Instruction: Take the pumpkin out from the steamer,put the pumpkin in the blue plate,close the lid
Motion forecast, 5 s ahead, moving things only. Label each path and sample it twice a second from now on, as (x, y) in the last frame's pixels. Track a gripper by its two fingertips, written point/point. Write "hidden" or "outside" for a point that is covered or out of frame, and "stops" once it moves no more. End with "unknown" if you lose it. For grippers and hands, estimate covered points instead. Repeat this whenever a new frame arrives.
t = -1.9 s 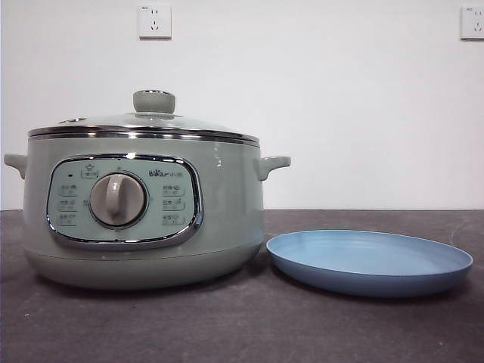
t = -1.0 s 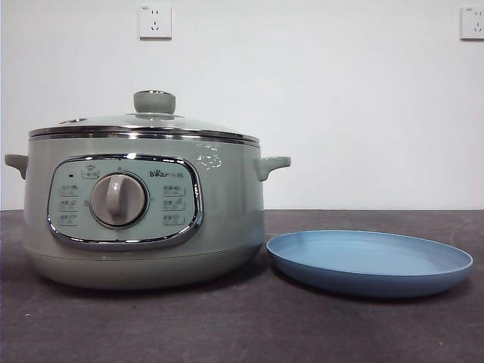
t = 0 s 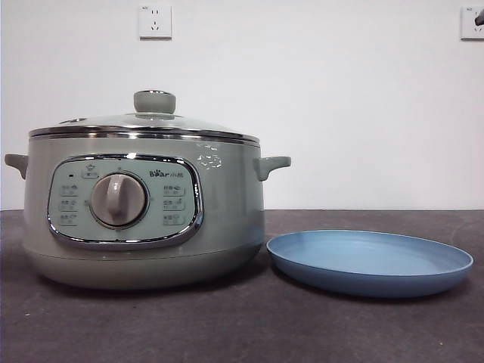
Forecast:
glass steamer lid with knob: (144, 123) (144, 123) (144, 123) (144, 123) (107, 43) hidden hidden (85, 0) (78, 0) (74, 0) (96, 0)
orange toy pumpkin: hidden hidden hidden hidden hidden hidden hidden hidden hidden (191, 96) (334, 40)
left gripper: outside (111, 49)/(155, 14) (132, 105)/(179, 90) (140, 111)/(175, 105) outside outside outside outside outside outside outside
right gripper: (454, 0)/(476, 23) (454, 0)/(476, 23) (456, 0)/(478, 31) (456, 0)/(479, 33) (326, 5)/(371, 56) (203, 41)/(265, 86) (138, 110)/(206, 130) (138, 190)/(206, 202) (146, 200)/(205, 208) (157, 92)/(223, 98) (300, 41)/(363, 20)

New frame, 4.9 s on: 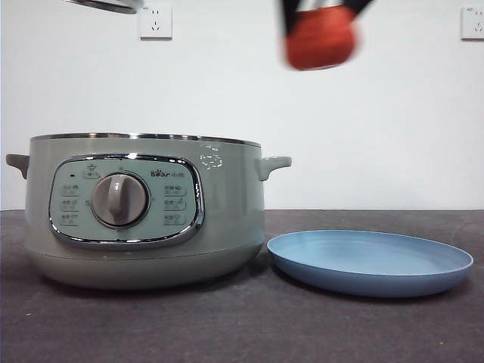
glass steamer lid with knob: (95, 0) (106, 0) (107, 0) (105, 0) (104, 0) (107, 7) (116, 44) (143, 103) (148, 121) stops
orange toy pumpkin: (321, 36) (424, 70) (374, 184) (372, 220) (375, 242) stops
left gripper: outside outside outside outside outside outside (112, 19)/(148, 24) (141, 83)/(175, 83) (144, 108)/(178, 105) (118, 109)/(164, 100) outside
right gripper: (288, 36)/(350, 17) (385, 81)/(451, 48) (337, 182)/(405, 169) (335, 220)/(401, 205) (330, 246)/(405, 231) (329, 193)/(405, 188) (344, 65)/(421, 78) (371, 7)/(450, 23) (380, 5)/(460, 21) (392, 23)/(476, 36) outside

